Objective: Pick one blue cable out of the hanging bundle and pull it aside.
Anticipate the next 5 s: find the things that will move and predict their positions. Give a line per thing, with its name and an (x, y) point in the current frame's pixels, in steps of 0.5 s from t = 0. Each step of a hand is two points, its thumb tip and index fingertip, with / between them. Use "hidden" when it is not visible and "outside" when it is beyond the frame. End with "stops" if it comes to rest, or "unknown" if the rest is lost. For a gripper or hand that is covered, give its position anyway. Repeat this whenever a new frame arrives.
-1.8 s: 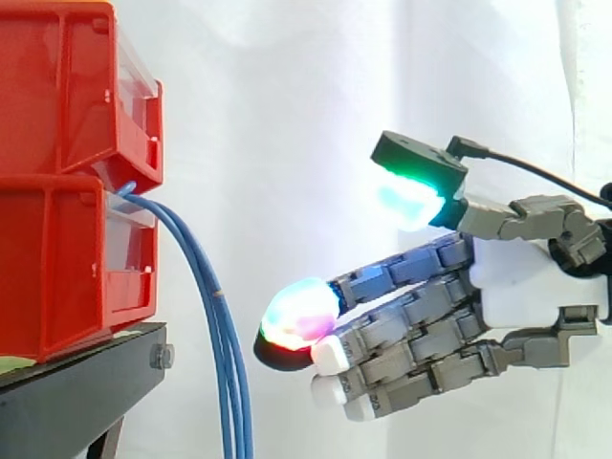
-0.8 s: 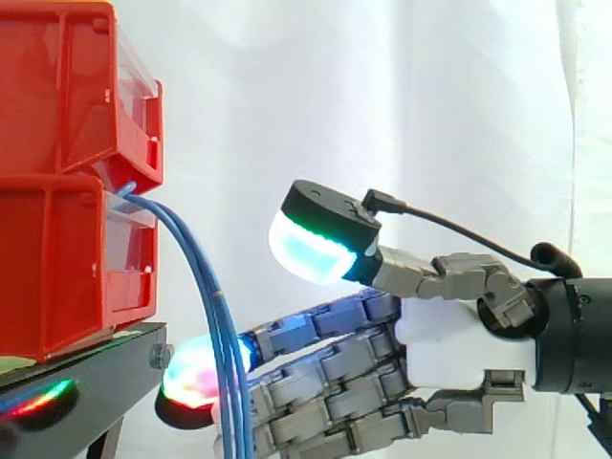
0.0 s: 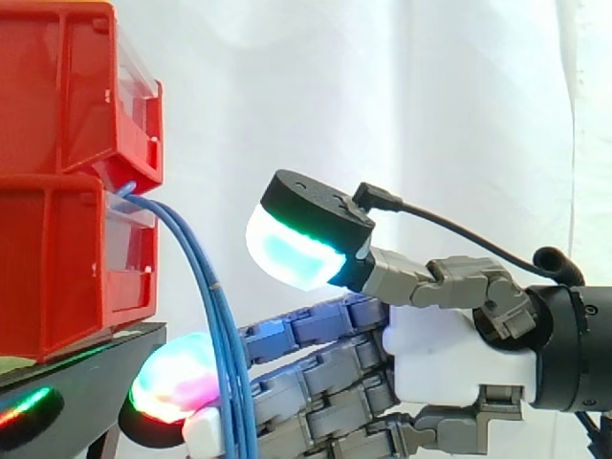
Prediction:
blue cable: (221, 307) (229, 305) (239, 300) (248, 296) (264, 284) (279, 272) (288, 265) (297, 259) (302, 254) (322, 243) (332, 241)
blue cable: (210, 309) (217, 306) (227, 302) (234, 298) (251, 287) (267, 277) (279, 269) (290, 261) (297, 254) (315, 244) (324, 242)
blue cable with tan band: (223, 304) (231, 302) (240, 298) (248, 295) (264, 283) (278, 273) (288, 266) (297, 258) (303, 253) (318, 242) (328, 238)
five-fingered robot hand: (264, 249)/(157, 371) (268, 251)/(178, 369) (268, 234)/(189, 348) (272, 229)/(201, 333) (283, 227)/(216, 302) (292, 226)/(230, 275) (295, 230)/(242, 266) (298, 233)/(254, 256) (302, 241)/(262, 249) (325, 234)/(275, 236) (327, 223)/(287, 235)

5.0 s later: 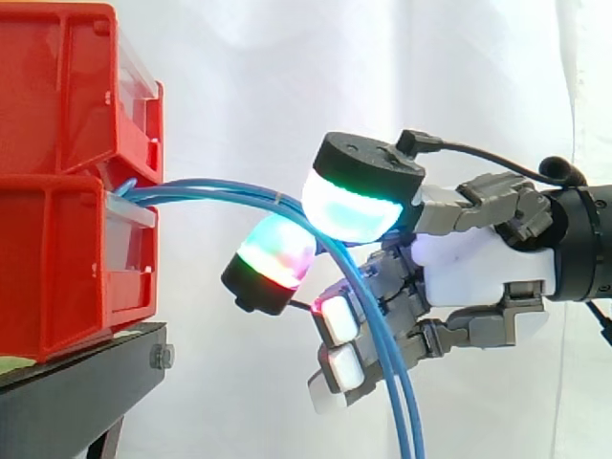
blue cable: (332, 241) (330, 231) (335, 229) (339, 233) (339, 235) (340, 236) (342, 237) (335, 239) stops
five-fingered robot hand: (327, 223)/(287, 235) (342, 240)/(289, 225) (329, 203)/(292, 223) (318, 187)/(296, 224) (324, 202)/(299, 226) (324, 205)/(300, 229) (318, 200)/(298, 233) (322, 210)/(300, 237) (318, 203)/(298, 235) (311, 176)/(298, 237) (323, 205)/(301, 239)

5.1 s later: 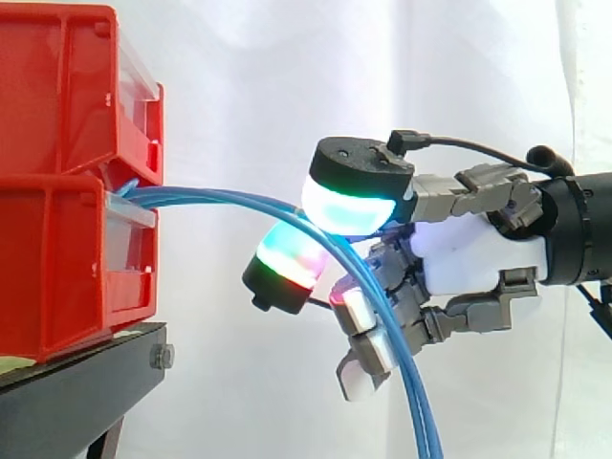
blue cable: (338, 243) (348, 238) (343, 244) (339, 247) (340, 241) (343, 241) (351, 241) (351, 243) (350, 245) (344, 249) (341, 252)
blue cable: (329, 247) (319, 247) (213, 299) stops
five-fingered robot hand: (327, 218)/(301, 239) (348, 236)/(306, 229) (338, 208)/(307, 246) (344, 230)/(313, 251) (350, 236)/(321, 249) (354, 241)/(322, 249) (385, 271)/(321, 244) (379, 265)/(324, 249) (373, 259)/(327, 254) (374, 249)/(328, 266) (357, 247)/(326, 268)

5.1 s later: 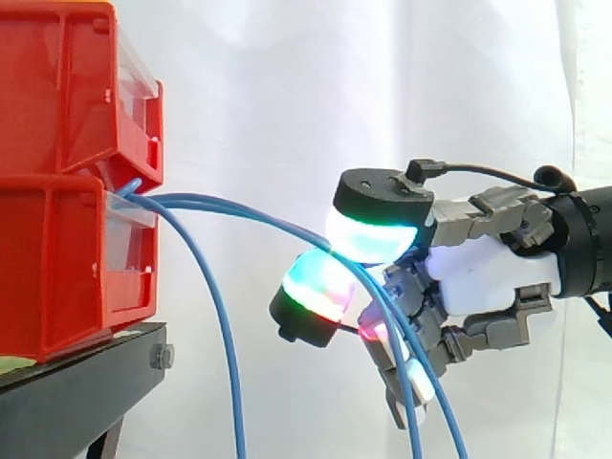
blue cable: (340, 252) (338, 251) (348, 243) (340, 251) (340, 253) (352, 248) (365, 242) (363, 246) (363, 258) (369, 270) (371, 278)
blue cable with tan band: (329, 249) (330, 249) (335, 237) (329, 250) (325, 252) (327, 252) (307, 263) (218, 305) (223, 303) stops
five-fingered robot hand: (353, 247)/(326, 268) (359, 251)/(328, 269) (390, 276)/(325, 251) (360, 251)/(329, 267) (390, 282)/(325, 272) (384, 260)/(335, 263) (374, 232)/(347, 253) (381, 240)/(354, 261) (397, 258)/(374, 282) (412, 274)/(388, 295) (423, 290)/(397, 308)

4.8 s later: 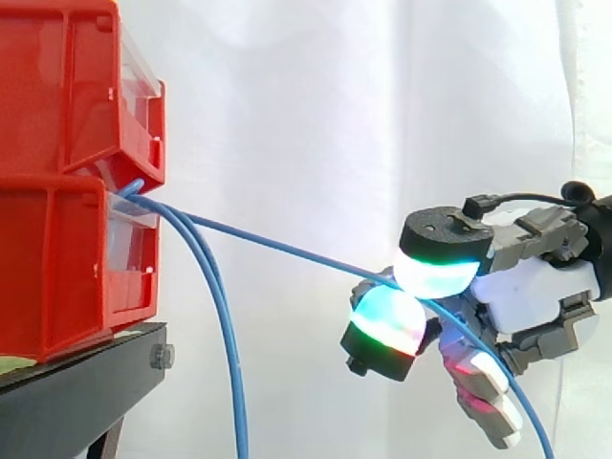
blue cable: (372, 276) (368, 281) (365, 285) (361, 289) (367, 282) (373, 274) (372, 277) (371, 280) (372, 283) (373, 279) (377, 287)
five-fingered robot hand: (421, 283)/(396, 303) (426, 300)/(398, 315) (432, 316)/(401, 327) (438, 333)/(404, 339) (451, 317)/(417, 326) (465, 301)/(430, 313) (466, 308)/(429, 318) (467, 309)/(432, 322) (463, 309)/(437, 330) (457, 298)/(440, 331) (454, 303)/(441, 331)

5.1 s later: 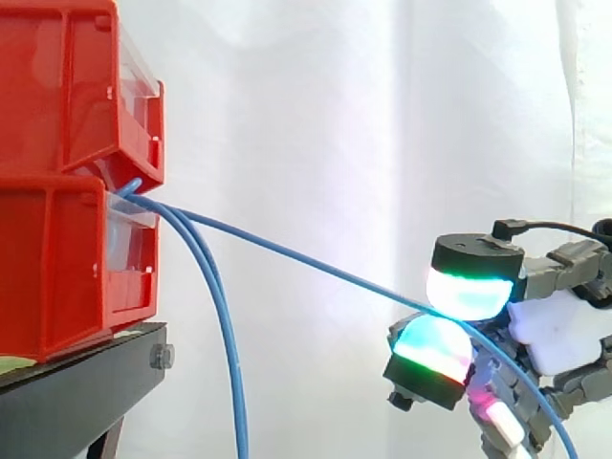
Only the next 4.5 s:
robot's hand: (531, 366) (532, 360) (541, 363) stops

